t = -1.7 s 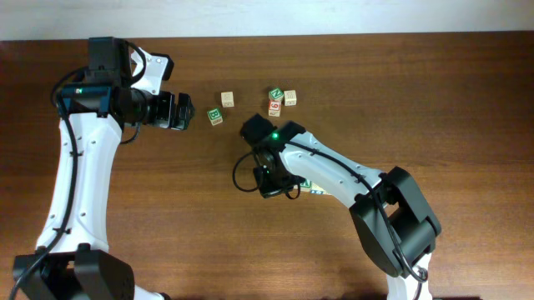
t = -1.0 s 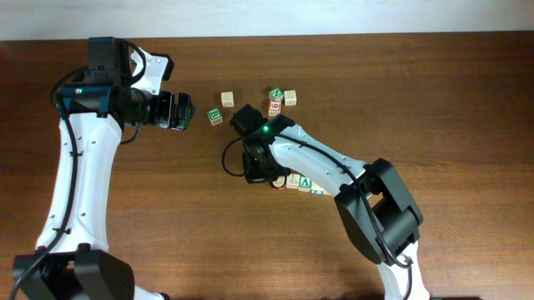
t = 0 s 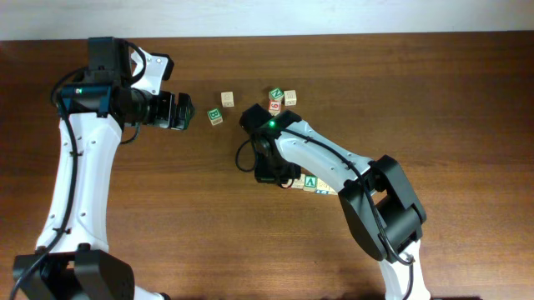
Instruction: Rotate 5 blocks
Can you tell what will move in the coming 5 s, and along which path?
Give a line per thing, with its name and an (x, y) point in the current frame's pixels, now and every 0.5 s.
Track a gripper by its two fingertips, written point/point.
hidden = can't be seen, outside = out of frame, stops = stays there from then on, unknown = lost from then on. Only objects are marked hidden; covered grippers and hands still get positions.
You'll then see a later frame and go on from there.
red-faced wooden letter block: (285, 180) (285, 180) (285, 180) (285, 180) (285, 180) (278, 180) (264, 181) (258, 181) stops
plain wooden letter block: (298, 181) (298, 181) (298, 181) (298, 181) (297, 181) (291, 181) (276, 181) (270, 181) stops
green V wooden block: (310, 183) (310, 183) (310, 183) (310, 183) (310, 183) (303, 182) (289, 182) (283, 182) stops
blue-sided wooden block: (323, 186) (323, 186) (323, 186) (323, 186) (322, 185) (315, 184) (301, 183) (295, 182) stops
blue D wooden block: (335, 187) (335, 187) (335, 187) (335, 187) (335, 186) (328, 185) (314, 183) (309, 182) stops
robot's left gripper: (153, 106)/(193, 111) (153, 106)/(193, 111) (153, 106)/(193, 112) (153, 106)/(193, 111) (153, 106)/(193, 111) (153, 106)/(193, 111) (153, 106)/(193, 111) (153, 100)/(193, 107) (188, 102)/(210, 106) (207, 117)/(207, 117) (228, 157)/(228, 157)
robot's right gripper: (276, 181)/(276, 181) (290, 128)/(290, 128) (384, 133)/(384, 133) (363, 174)/(363, 174) (349, 190)/(349, 190) (336, 181)/(336, 181) (317, 180)/(317, 180) (331, 154)/(339, 156) (326, 142)/(327, 142) (360, 149)/(361, 149) (341, 172)/(341, 172)

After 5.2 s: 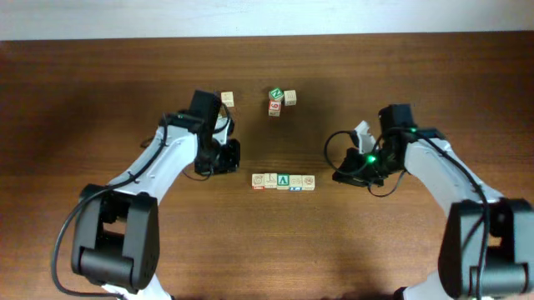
robot's left gripper: (236, 167)/(236, 167) (241, 179)/(241, 179) (243, 180)/(243, 180) (243, 182)/(243, 182) (243, 181)/(243, 181) (243, 181)/(243, 181) (248, 181)/(248, 181) stops
robot's right gripper: (335, 177)/(335, 177) (328, 180)/(328, 180) (330, 178)/(330, 178) (329, 177)/(329, 177) (325, 176)/(326, 176) (327, 175)/(328, 175) (327, 176)/(327, 176) (320, 181)/(320, 181) (316, 183)/(316, 183) stops

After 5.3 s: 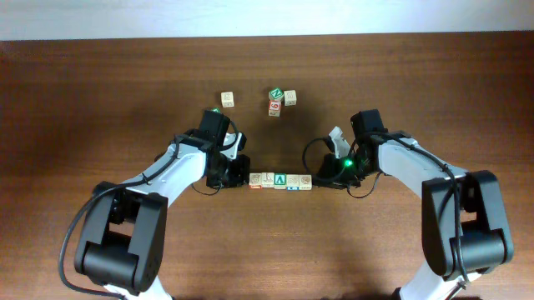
red-faced wooden letter block: (255, 181) (254, 181) (251, 180) (245, 180) (238, 179) (240, 180) (247, 181) (254, 182) stops
plain wooden letter block: (268, 180) (266, 180) (263, 179) (256, 178) (248, 177) (247, 177) (250, 178) stops
green V wooden block: (280, 181) (279, 181) (275, 179) (268, 178) (260, 176) (256, 175) stops
blue-sided wooden block: (293, 182) (291, 182) (288, 181) (281, 178) (273, 175) (266, 172) (260, 171) (255, 169) stops
blue D wooden block: (305, 182) (304, 181) (300, 180) (293, 177) (286, 173) (276, 170) (265, 167) (255, 163) stops
robot's left gripper: (250, 182)/(250, 182) (249, 181)/(249, 181) (247, 181)/(247, 181) (240, 181)/(240, 181) (234, 181)/(234, 181) (231, 181)/(231, 181) (247, 183)/(247, 183) (247, 182)/(247, 182) (241, 180)/(241, 180) (232, 178)/(232, 178) (231, 178)/(231, 178)
robot's right gripper: (313, 182)/(313, 183) (312, 182)/(312, 182) (310, 181)/(310, 181) (300, 176)/(300, 176) (291, 173)/(291, 173) (270, 163)/(270, 163) (255, 170)/(255, 170) (254, 162)/(254, 162) stops

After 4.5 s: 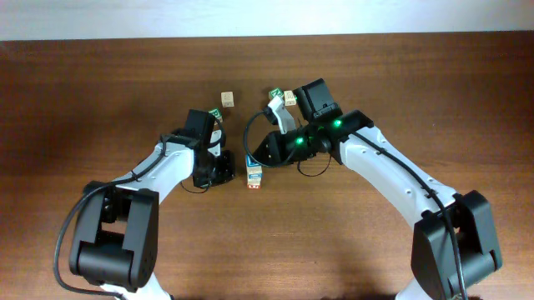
robot's left gripper: (232, 178)/(232, 178) (231, 178)/(231, 178) (231, 178)/(231, 178) (231, 178)/(231, 178) (224, 176)/(224, 176) (224, 176)/(224, 176) (224, 176)/(224, 176) (224, 176)/(224, 176) (224, 176)/(224, 176) (224, 176)/(224, 176) (171, 146)/(172, 146)
robot's right gripper: (254, 160)/(254, 160) (254, 162)/(254, 162) (254, 158)/(254, 158) (249, 158)/(249, 158) (248, 161)/(248, 161) (245, 162)/(249, 162) (239, 161)/(249, 162) (241, 159)/(250, 161) (239, 157)/(249, 159) (237, 158)/(246, 160) (295, 130)/(308, 130)

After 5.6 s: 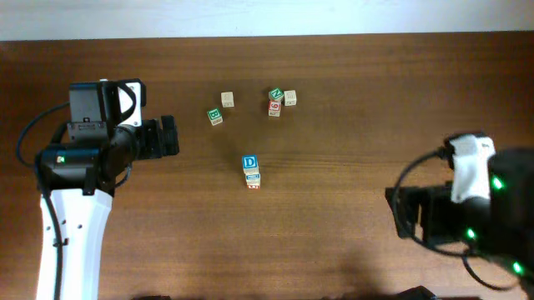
robot's left gripper: (128, 134)/(175, 130) (127, 134)/(175, 130) (127, 135)/(174, 130) (127, 135)/(174, 130) (127, 135)/(174, 130) (127, 135)/(174, 130) (125, 152)/(174, 153) (134, 186)/(181, 190) stops
robot's right gripper: (384, 187)/(438, 180) (393, 190)/(448, 183) (409, 164)/(469, 155) (374, 182)/(419, 175) (371, 185)/(415, 179) stops

